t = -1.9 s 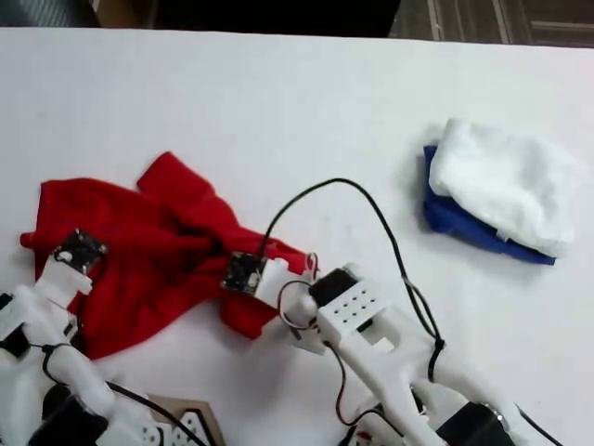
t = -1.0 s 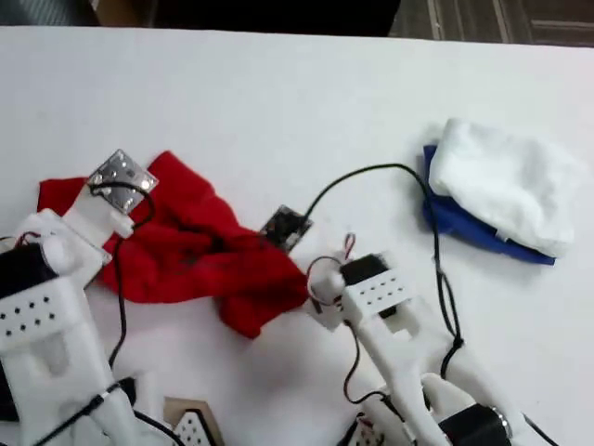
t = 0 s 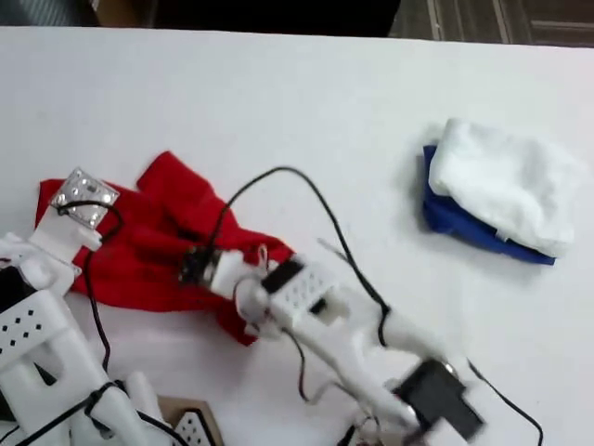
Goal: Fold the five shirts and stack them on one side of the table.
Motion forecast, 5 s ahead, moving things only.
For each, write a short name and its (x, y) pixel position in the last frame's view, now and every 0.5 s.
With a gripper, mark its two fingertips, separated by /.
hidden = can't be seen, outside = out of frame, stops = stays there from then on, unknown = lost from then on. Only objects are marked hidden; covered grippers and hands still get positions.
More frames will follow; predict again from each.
red shirt: (163, 246) (171, 233) (204, 200) (205, 210) (205, 221) (204, 222) (196, 224) (196, 230) (206, 224) stops
left gripper: (72, 282)/(66, 277) (71, 281)/(65, 275) (126, 262)/(120, 256) (123, 273)/(116, 267) (119, 284)/(113, 278) (120, 286)/(114, 281) stops
right gripper: (247, 309)/(251, 301) (279, 227)/(285, 219) (325, 154)/(331, 148) (322, 210)/(334, 198) (320, 266)/(337, 247) (316, 253)/(332, 237) (312, 229)/(320, 221) (324, 253)/(331, 246) (348, 222)/(356, 216) (357, 219)/(368, 211) (342, 217)/(356, 206)

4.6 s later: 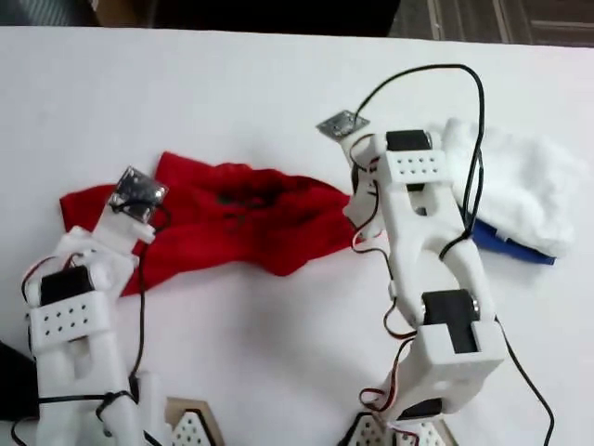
red shirt: (210, 222) (207, 223) (205, 224) (205, 222) (205, 221) (204, 219) (222, 238) (223, 241) (221, 227) (217, 209) (218, 211)
left gripper: (121, 286)/(114, 281) (125, 289)/(119, 283) (130, 292)/(123, 286) (130, 291)/(123, 286) (130, 291)/(123, 285) (130, 290)/(123, 284) (128, 286)/(122, 280) (128, 285)/(122, 280) (126, 281)/(119, 275) (133, 271)/(126, 266) (133, 271)/(126, 266)
right gripper: (358, 221)/(369, 212) (338, 216)/(353, 205) (318, 210)/(337, 198) (320, 207)/(335, 196) (321, 203)/(333, 195) (323, 200)/(330, 193) (342, 288)/(349, 281) (352, 287)/(364, 272) (342, 225)/(351, 216) (338, 178)/(349, 171) (341, 182)/(365, 172)

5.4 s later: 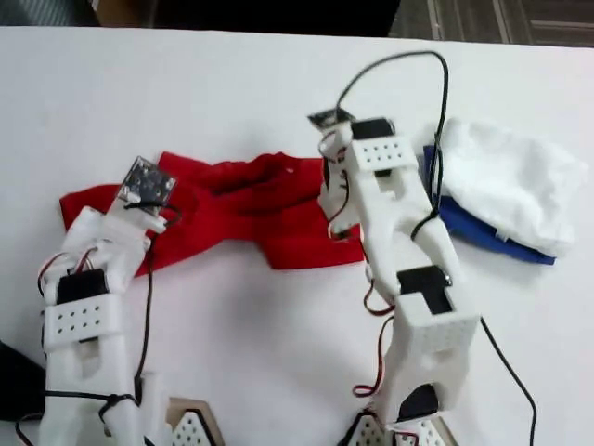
red shirt: (218, 211) (218, 211) (218, 211) (218, 214) (215, 216) (218, 230) stops
left gripper: (133, 271)/(126, 266) (134, 274)/(127, 269) (134, 274)/(127, 269) (135, 276)/(128, 270) (142, 291)/(132, 281) (158, 331)/(133, 304) (155, 305)/(127, 276) (148, 262)/(120, 235) (140, 219)/(113, 195) (173, 224)/(144, 201) (194, 306)/(167, 280)
right gripper: (340, 229)/(364, 218) (336, 244)/(362, 235) (334, 248)/(358, 241) (347, 241)/(357, 236) (368, 202)/(376, 198) (388, 178)/(396, 173) (391, 172)/(398, 167) stops

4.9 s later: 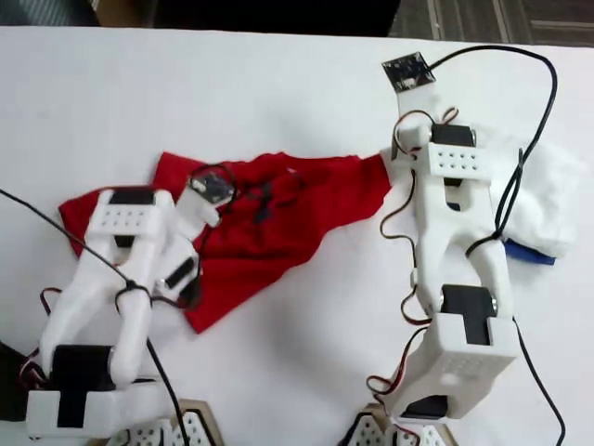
red shirt: (221, 228) (221, 228) (220, 227) (219, 226) (218, 226) (218, 226) (230, 205) (237, 190) (243, 195) (246, 216) (248, 216)
left gripper: (192, 305)/(165, 279) (200, 310)/(173, 283) (198, 303)/(171, 277) (196, 296)/(169, 271) (194, 290)/(169, 267) (192, 285)/(176, 269) (168, 246)/(159, 238) (139, 227)/(131, 220) (136, 243)/(119, 228) (170, 272)/(141, 247) (195, 255)/(168, 232)
right gripper: (391, 169)/(398, 164) (391, 169)/(398, 164) (391, 169)/(398, 164) (391, 169)/(398, 164) (391, 169)/(398, 164) (391, 169)/(398, 164) (389, 154)/(397, 149) (411, 119)/(421, 114) (423, 120)/(433, 114) (417, 158)/(427, 152) (424, 163)/(433, 158)

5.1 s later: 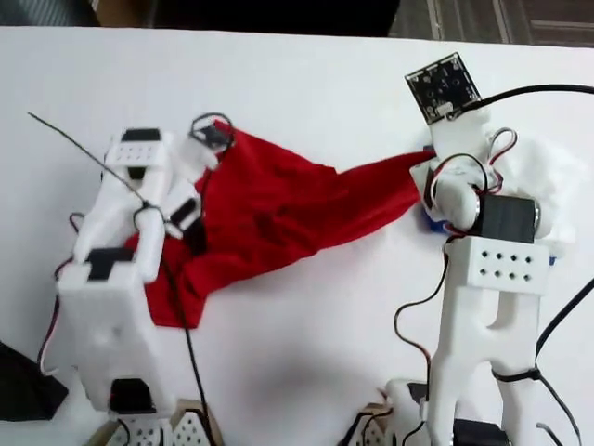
red shirt: (249, 216) (248, 210) (247, 205) (249, 206) (256, 203) (243, 192) (242, 197) stops
left gripper: (200, 252)/(174, 229) (203, 201)/(174, 182) (220, 179)/(188, 160) (264, 246)/(239, 225) (238, 223)/(227, 213) (215, 179)/(208, 173) (198, 203)/(182, 189) (195, 208)/(176, 192) stops
right gripper: (425, 164)/(434, 159) (417, 170)/(427, 165) (411, 175)/(420, 169) (424, 175)/(433, 169) (434, 192)/(454, 180) (406, 201)/(434, 190) (384, 239)/(410, 225) (377, 241)/(403, 232) (366, 237)/(394, 229) (361, 239)/(387, 231) (363, 240)/(381, 234)

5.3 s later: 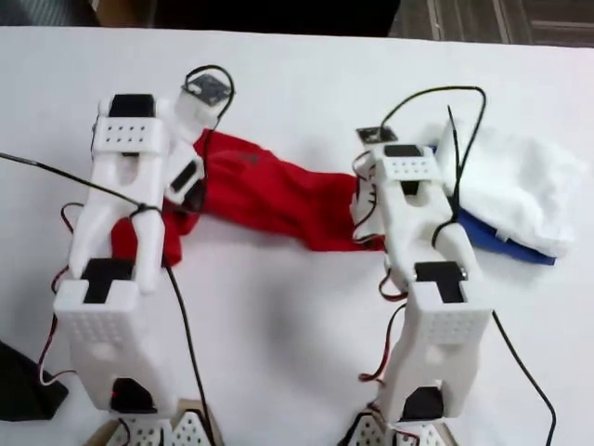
red shirt: (241, 198) (249, 200) (257, 202) (265, 203) (268, 202) (271, 200) (274, 198) (272, 200) (270, 203) stops
left gripper: (196, 209)/(177, 193) (190, 228)/(174, 214) (183, 247)/(170, 234) (177, 266)/(167, 255) (191, 243)/(175, 229) (206, 221)/(184, 204) (220, 199)/(192, 179) (210, 235)/(183, 212) (202, 273)/(174, 248) (222, 286)/(198, 263) (232, 283)/(213, 265)
right gripper: (368, 239)/(378, 234) (396, 229)/(405, 225) (424, 220)/(433, 216) (452, 211)/(460, 207) stops

